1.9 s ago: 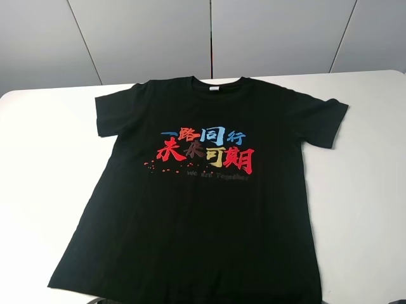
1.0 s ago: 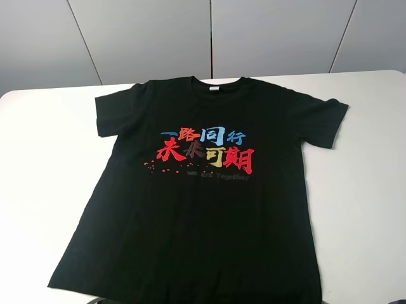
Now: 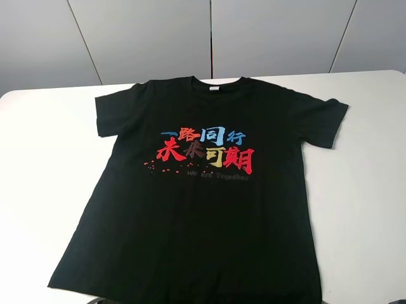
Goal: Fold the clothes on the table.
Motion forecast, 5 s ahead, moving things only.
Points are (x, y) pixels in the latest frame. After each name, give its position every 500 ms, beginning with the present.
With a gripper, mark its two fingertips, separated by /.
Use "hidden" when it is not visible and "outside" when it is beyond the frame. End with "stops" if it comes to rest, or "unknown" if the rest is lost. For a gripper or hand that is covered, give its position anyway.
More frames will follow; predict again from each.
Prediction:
left gripper: outside outside outside outside outside outside outside outside outside (89, 109)/(96, 103) (104, 159)/(111, 154)
right gripper: outside outside outside outside outside outside outside outside outside (344, 102)/(337, 94) (324, 138)/(318, 132)

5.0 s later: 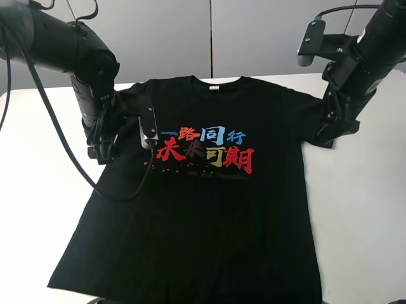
left gripper: (105, 163)/(112, 158) (110, 166)/(123, 164) (110, 163)/(128, 162) stops
right gripper: (322, 141)/(317, 135) (314, 153)/(307, 149) (309, 160)/(302, 156) (302, 160)/(295, 155) (297, 160)/(290, 155) (295, 162)/(289, 158) (295, 168)/(288, 164) (298, 175)/(289, 171) (301, 178)/(291, 175) (302, 172)/(291, 168) (301, 164)/(289, 161)

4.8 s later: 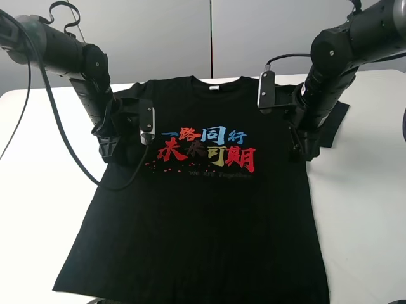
black printed T-shirt: (208, 193) (208, 193) (208, 193) (207, 193) (205, 194) (205, 194) (208, 189) (210, 185) (211, 131) (205, 55) (183, 168)
left gripper: (110, 163)/(129, 161) (110, 163)/(129, 162) (110, 163)/(128, 162) (109, 164)/(126, 163) (108, 165)/(121, 164) (108, 165)/(118, 164) (109, 163)/(117, 162) (111, 160)/(116, 159) (112, 159)/(116, 158) outside (58, 151)/(64, 148)
right gripper: (303, 161)/(291, 159) (299, 167)/(288, 165) (296, 173)/(285, 170) (292, 175)/(283, 173) (289, 176)/(281, 174) (288, 175)/(280, 172) (294, 166)/(287, 164) (300, 157)/(294, 155) (303, 151)/(298, 150) outside (294, 166)/(287, 160)

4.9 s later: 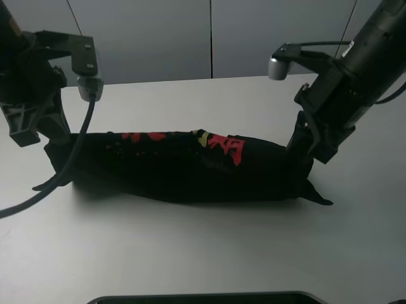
black printed T-shirt: (183, 166) (182, 180) (186, 171) (187, 166) (186, 163) (186, 160) (186, 159) (186, 158) (199, 156) (255, 133) (268, 132)
left gripper: (58, 144)/(65, 141) (57, 188)/(63, 185) (74, 179)/(80, 177) (84, 169)/(91, 165) (90, 157)/(97, 150) (96, 145)/(103, 135) (92, 137)/(101, 127) (88, 132)/(98, 122) (87, 134)/(97, 123) (82, 126)/(93, 113) (73, 108)/(88, 95)
right gripper: (294, 162)/(288, 157) (289, 182)/(282, 174) (281, 165)/(275, 160) (275, 149)/(269, 143) (270, 131)/(264, 124) (265, 114)/(258, 106) (265, 141)/(260, 130) (266, 162)/(263, 151) (279, 148)/(278, 141) (316, 102)/(315, 95) (280, 108)/(279, 98)

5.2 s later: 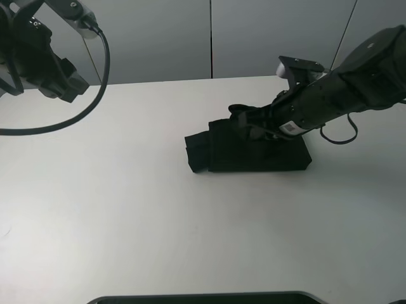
black printed T-shirt: (254, 143) (220, 146) (219, 146) (219, 146) (215, 147) (208, 148) (204, 149) stops
left gripper: (70, 101)/(86, 87) (54, 85)/(75, 70) (45, 81)/(67, 64) outside outside outside outside outside outside outside outside
right gripper: (242, 133)/(239, 122) (176, 140)/(172, 125) (158, 141)/(152, 132) (198, 142)/(192, 131) (175, 146)/(170, 134) (141, 152)/(134, 134) (122, 165)/(114, 146) (128, 167)/(121, 151) (138, 126)/(129, 114) outside outside

